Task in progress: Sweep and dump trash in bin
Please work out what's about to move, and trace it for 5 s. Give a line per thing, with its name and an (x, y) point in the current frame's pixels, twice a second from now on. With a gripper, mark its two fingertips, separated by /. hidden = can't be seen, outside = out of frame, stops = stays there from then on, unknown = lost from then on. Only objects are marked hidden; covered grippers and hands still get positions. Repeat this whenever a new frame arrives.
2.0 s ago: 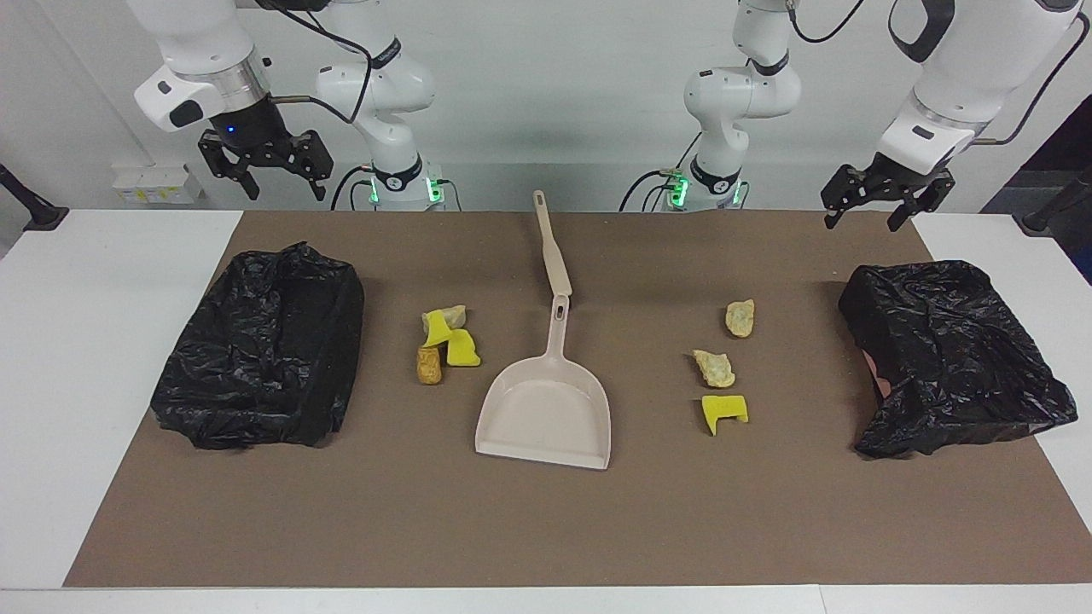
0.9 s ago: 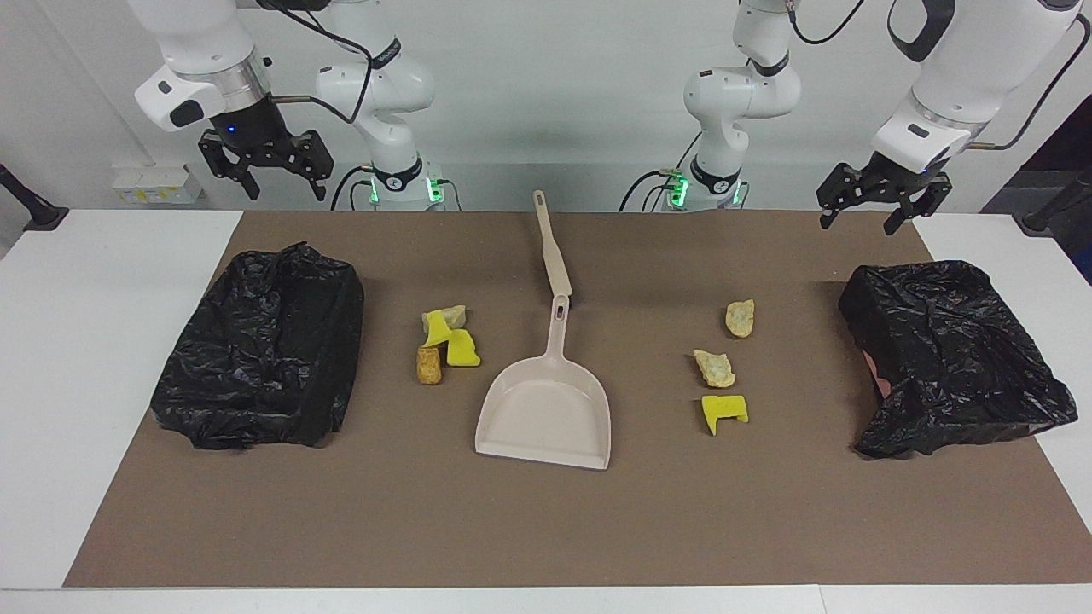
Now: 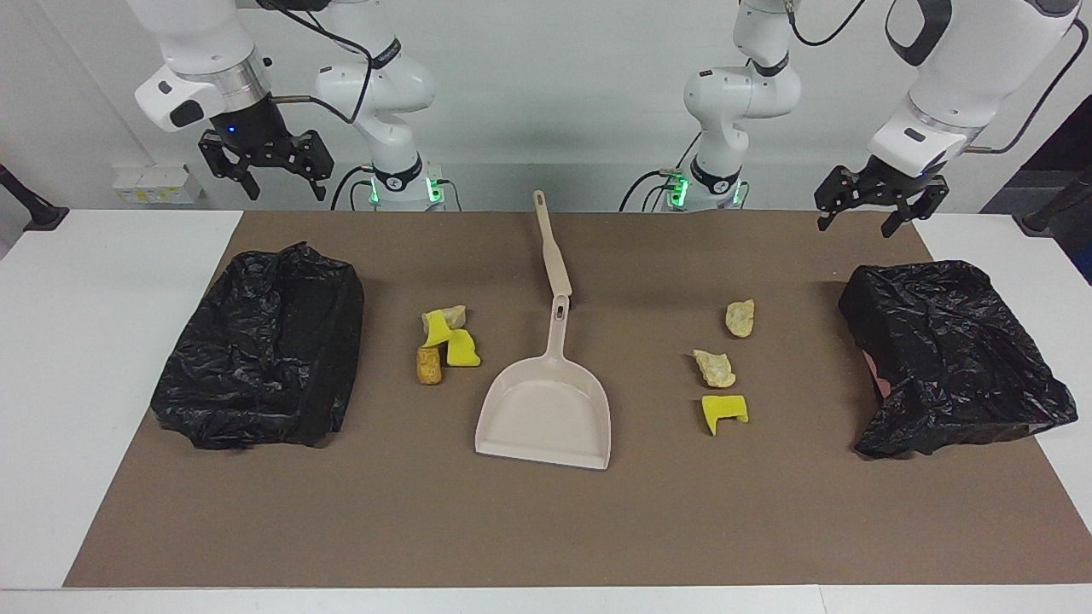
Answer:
beige hand brush with black bristles: (551, 249) (551, 249) (551, 249) (551, 249) (551, 249) (551, 249) (551, 249) (566, 251) (621, 273) (702, 316) (743, 334)
robot's left gripper: (820, 229)/(879, 236) (730, 251)/(784, 260) (610, 231)/(659, 235) (545, 225)/(588, 225) (532, 241)/(571, 239) (528, 242)/(567, 239) (531, 235)/(563, 233) (540, 229)/(551, 227) (598, 238)/(609, 235) (694, 287)/(706, 285) (731, 281)/(744, 279)
robot's right gripper: (257, 195)/(319, 196) (257, 195)/(319, 196) (257, 195)/(319, 196) (258, 195)/(319, 196) (262, 186)/(323, 186) (265, 184)/(325, 184) (266, 184)/(326, 184) (266, 183)/(326, 182) (294, 180)/(354, 179) (445, 247)/(499, 249) (524, 311)/(572, 314)

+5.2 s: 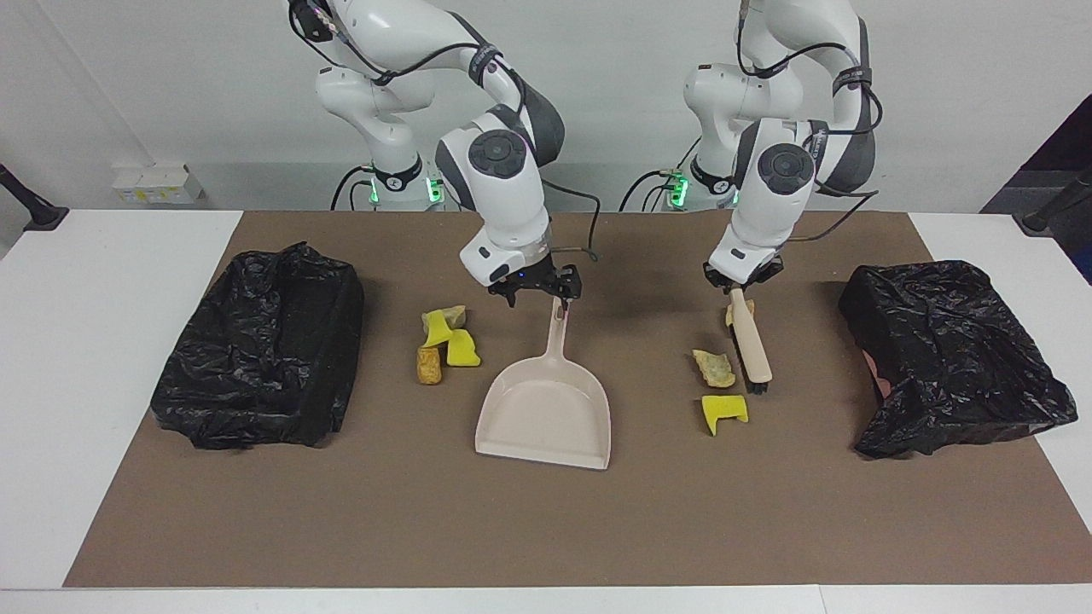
beige dustpan: (544, 403) (544, 403) (541, 404) (553, 383) (573, 344) (586, 341) (594, 345) (597, 340) (599, 327) stops
beige hand brush with black bristles: (747, 333) (752, 299) (720, 315) (712, 325) (746, 350) (766, 377) (779, 402) (763, 401) (694, 352) (634, 325) (654, 320)
rounded pale foam scrap: (739, 317) (736, 325) (703, 341) (681, 345) (679, 346) (679, 346) (679, 346) (677, 343) (662, 330) (626, 303) (620, 296)
jagged pale foam scrap: (713, 367) (713, 367) (706, 375) (687, 381) (688, 378) (693, 374) (696, 372) (688, 370) (650, 347) (604, 316) (594, 311)
L-shaped yellow sponge piece: (723, 411) (723, 411) (723, 411) (723, 411) (723, 411) (723, 411) (723, 411) (713, 405) (664, 377) (604, 343) (604, 343)
robot's left gripper: (736, 262)/(749, 258) (726, 261)/(737, 257) (698, 291)/(709, 288) (692, 290)/(704, 290) (737, 308)/(750, 309) (781, 354)/(796, 357) (791, 375)/(806, 378) (761, 345)/(774, 349) (703, 311)/(714, 315) (632, 280)/(642, 285) (682, 279)/(694, 283)
robot's right gripper: (537, 315)/(583, 319) (534, 324)/(578, 327) (546, 332)/(561, 334) (528, 317)/(543, 314) (506, 293)/(515, 282) (525, 307)/(533, 296) (526, 310)/(534, 300) (531, 296)/(538, 286) stops

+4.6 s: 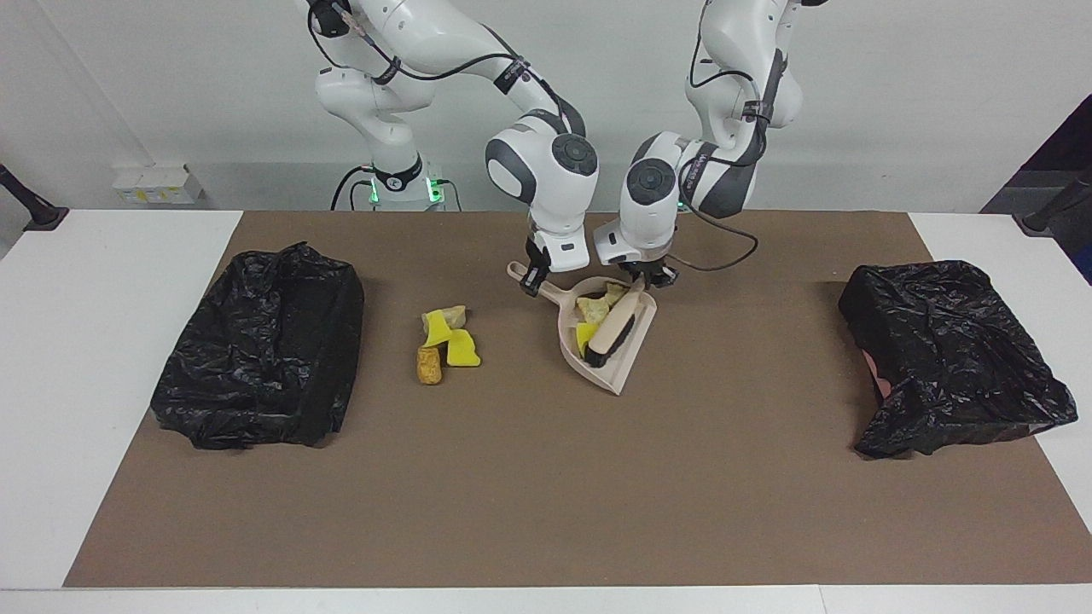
beige dustpan: (599, 327) (597, 327) (572, 319) (450, 303) (302, 299) (247, 293) (237, 289) (242, 271) (344, 261) (441, 266) (519, 310)
beige hand brush with black bristles: (619, 319) (666, 321) (689, 312) (669, 289) (631, 271) (621, 266) stops
rounded pale foam scrap: (616, 295) (621, 297) (598, 292) (490, 272) (347, 266) (300, 263) (338, 276) stops
jagged pale foam scrap: (594, 309) (594, 312) (569, 305) (454, 284) (308, 278) (265, 278) (307, 307) (308, 302) (299, 307) stops
L-shaped yellow sponge piece: (590, 336) (609, 346) (583, 340) (459, 324) (310, 319) (270, 318) (291, 329) (302, 335) (296, 340) stops
robot's left gripper: (639, 283)/(650, 288) (687, 275)/(699, 278) (686, 266)/(698, 268) (638, 239)/(650, 239) (609, 239)/(620, 239) (601, 243)/(639, 241) (669, 252)/(715, 256) (749, 269)/(802, 271) (827, 275)/(882, 276) (834, 251)/(890, 252) (827, 244)/(884, 244)
robot's right gripper: (530, 294)/(537, 284) (524, 291)/(531, 280) (458, 263)/(468, 253) (290, 255)/(302, 242) (154, 255)/(166, 242) (141, 259)/(149, 244) (138, 256)/(144, 241) (156, 197)/(162, 181) (241, 172)/(250, 158) (392, 196)/(407, 189) (534, 260)/(551, 259)

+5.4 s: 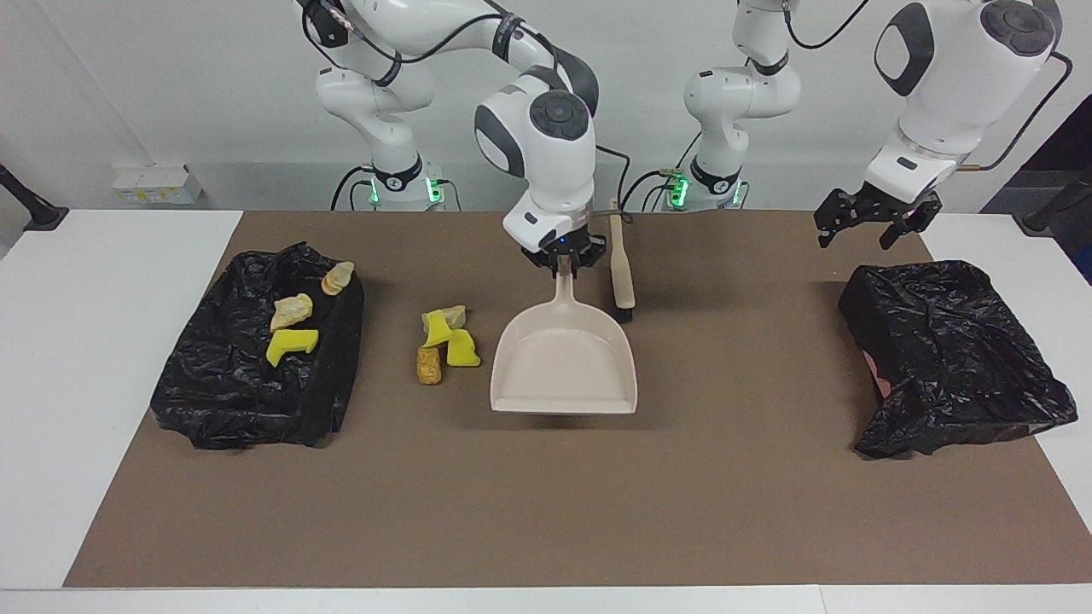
beige dustpan: (565, 351) (615, 427) (635, 428) (635, 428) (635, 428) (635, 428) (635, 428) (634, 430) (634, 440) (650, 427) (643, 367)
beige hand brush with black bristles: (621, 266) (621, 266) (621, 266) (621, 266) (621, 266) (621, 266) (614, 265) (572, 262) (499, 263) (443, 291) (405, 324)
robot's left gripper: (827, 243)/(884, 244) (826, 244)/(884, 246) (822, 244)/(881, 248) (764, 272)/(821, 282) (684, 307)/(735, 324) (638, 329)/(686, 343) (606, 343)/(650, 349) (616, 349)/(633, 351) (660, 357)/(676, 363) (722, 360)/(736, 372) (738, 341)/(742, 356)
robot's right gripper: (587, 324)/(603, 325) (610, 358)/(626, 358) (606, 309)/(653, 303) (602, 237)/(644, 229) (591, 234)/(630, 228) (594, 230)/(628, 225) (603, 229)/(614, 228) (558, 217)/(570, 218) (488, 214)/(501, 215) (407, 252)/(420, 252) (386, 279)/(399, 278)

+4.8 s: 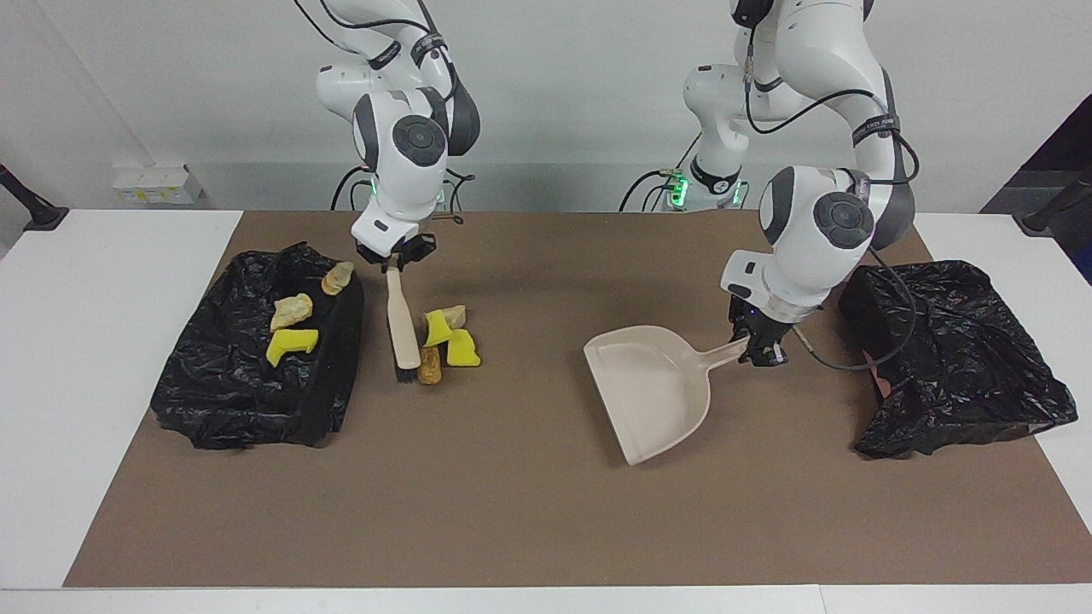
beige dustpan: (655, 387) (627, 342) (596, 318) (582, 311) (583, 313) (585, 315) (584, 308) (587, 309) (611, 321) (648, 335) (706, 337)
beige hand brush with black bristles: (401, 319) (409, 331) (448, 329) (519, 307) (533, 285) (491, 258) (511, 277) (553, 273) (546, 266) (545, 237) (567, 236)
beige foam chunk: (445, 319) (445, 319) (465, 307) (516, 287) (518, 290) (522, 291) (536, 289) (574, 295) (592, 313) (628, 324) (686, 325)
small yellow sponge piece: (437, 327) (437, 327) (468, 321) (537, 298) (565, 296) (558, 307) (563, 303) (590, 308) (610, 323) (650, 337) (712, 339)
yellow sponge block: (462, 348) (462, 348) (492, 341) (563, 312) (590, 303) (593, 306) (593, 299) (602, 299) (621, 313) (660, 324) (720, 324)
orange-brown lump: (428, 363) (432, 363) (470, 357) (548, 335) (592, 329) (598, 331) (595, 324) (602, 329) (623, 344) (663, 360) (726, 363)
robot's left gripper: (736, 345)/(744, 360) (711, 326)/(713, 341) (669, 293)/(672, 306) (654, 281)/(659, 293) (654, 284)/(658, 297) (661, 290)/(665, 303) (658, 289)/(661, 301) (665, 295)/(667, 307) (681, 309)/(684, 322) (718, 332)/(721, 345) (795, 329)/(799, 345)
robot's right gripper: (384, 270)/(398, 269) (392, 283)/(405, 283) (434, 285)/(446, 284) (512, 264)/(524, 262) (528, 241)/(540, 238) (474, 209)/(486, 209) (504, 236)/(515, 234) (539, 230)/(550, 227) (525, 230)/(536, 227) (519, 189)/(532, 188) (561, 196)/(573, 195)

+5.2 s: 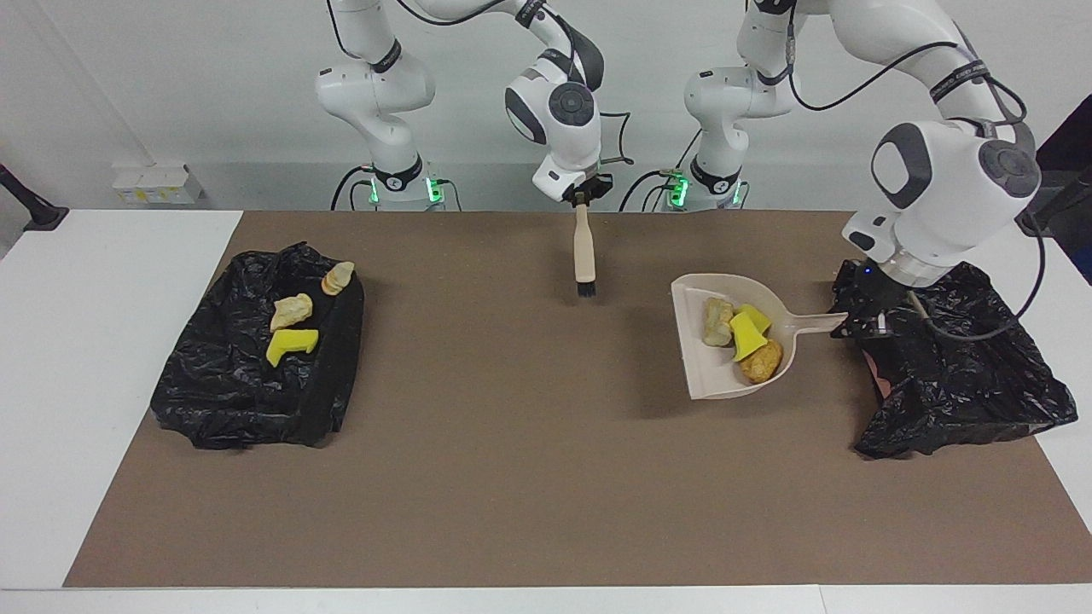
beige dustpan: (737, 334) (839, 314) (922, 303) (995, 306) (1027, 306) (1048, 303) (1057, 296) (1018, 298) (896, 316) (786, 333) (737, 338)
beige foam chunk: (717, 322) (817, 302) (893, 291) (904, 305) (892, 310) (892, 310) (892, 310) (892, 310) hidden (892, 310) (892, 310)
small yellow sponge piece: (746, 336) (849, 315) (924, 303) (943, 313) (931, 320) (926, 322) (923, 322) (923, 322) hidden (923, 322) (923, 322)
yellow sponge block: (752, 321) (854, 300) (934, 286) (978, 291) (996, 293) (1001, 302) (963, 333) (966, 334) hidden (966, 334) (966, 334)
orange-brown lump: (761, 360) (866, 338) (947, 321) (984, 323) (974, 352) (966, 377) stops
robot's left gripper: (835, 319)/(841, 334) (941, 294)/(948, 309) (1037, 266)/(1047, 281) outside outside outside outside outside (975, 232)/(994, 245) (822, 245)/(840, 253) (714, 258)/(732, 263)
robot's right gripper: (574, 205)/(585, 205) (569, 217)/(580, 216) (548, 236)/(585, 234) (470, 268)/(518, 268) (349, 274)/(403, 276) (258, 222)/(317, 224) (238, 197)/(300, 198) stops

